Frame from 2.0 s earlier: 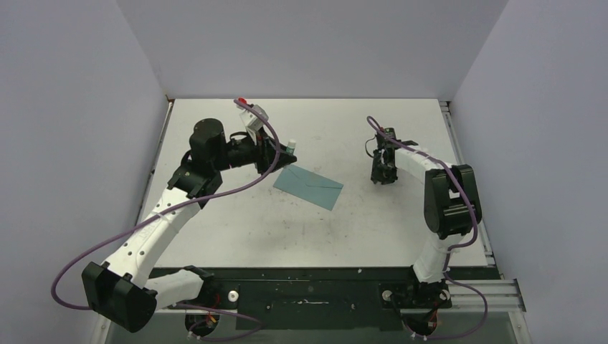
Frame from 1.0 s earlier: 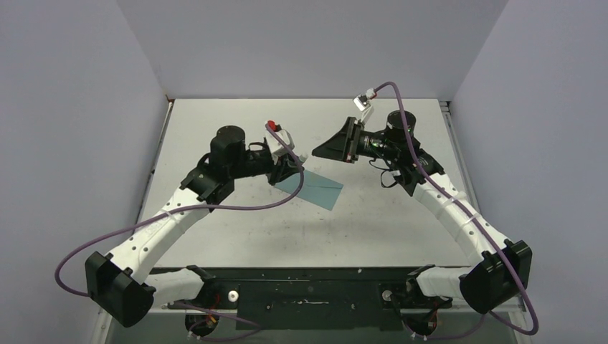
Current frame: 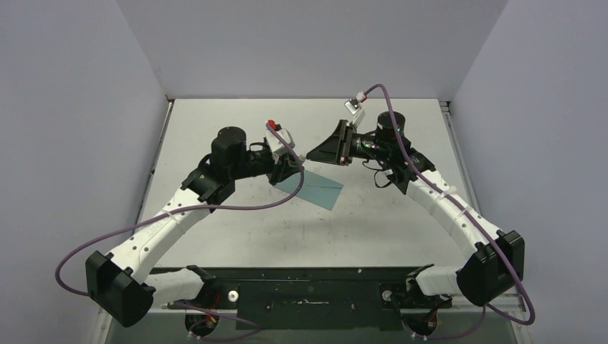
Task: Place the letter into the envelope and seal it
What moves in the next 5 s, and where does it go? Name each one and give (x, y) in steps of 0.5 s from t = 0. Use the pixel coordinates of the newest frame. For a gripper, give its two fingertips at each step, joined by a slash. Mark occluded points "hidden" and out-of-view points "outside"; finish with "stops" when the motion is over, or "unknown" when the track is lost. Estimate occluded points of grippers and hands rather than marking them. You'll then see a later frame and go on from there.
green and white glue stick: (300, 162) (299, 162) hidden hidden hidden hidden hidden (296, 178) stops
robot's left gripper: (301, 161)/(304, 167) (299, 161)/(302, 167) (295, 161)/(297, 168) (294, 160)/(296, 167) (291, 157)/(293, 164) (289, 154)/(291, 161) (290, 162)/(292, 169) (294, 175)/(297, 182) stops
robot's right gripper: (307, 156)/(309, 157) (303, 156)/(306, 157) (301, 159)/(304, 160) (301, 159)/(304, 161) (299, 158)/(302, 161) (296, 156)/(300, 160) (294, 163)/(298, 168) (299, 161)/(315, 176) (301, 160)/(316, 167) (298, 171)/(308, 174) (299, 172)/(305, 174)

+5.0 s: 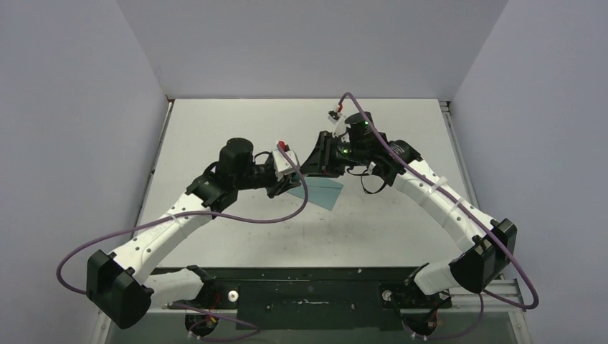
robot's right gripper: (299, 172)/(305, 174) (296, 169)/(302, 171) (293, 178)/(298, 182) (297, 168)/(312, 177) (305, 160)/(319, 170) (296, 168)/(308, 166) (299, 171)/(307, 170) (299, 169)/(304, 168) stops

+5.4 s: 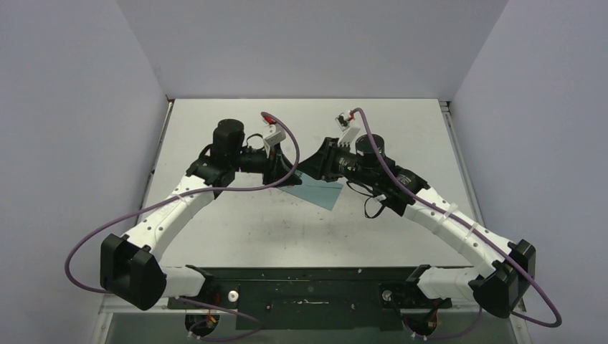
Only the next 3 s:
green and white glue stick: (298, 174) (290, 174) (282, 179) (276, 204) (284, 209) (291, 205) (298, 202)
robot's left gripper: (301, 174)/(302, 178) (294, 168)/(296, 174) (281, 182)/(284, 183) (272, 200)/(276, 197) (281, 211)/(287, 204) (282, 211)/(293, 200) (268, 208)/(288, 195)
robot's right gripper: (297, 170)/(302, 170) (305, 150)/(320, 155) (321, 146)/(340, 157) (331, 153)/(351, 166) (333, 164)/(354, 176) (337, 166)/(358, 177) (346, 170)/(370, 182)

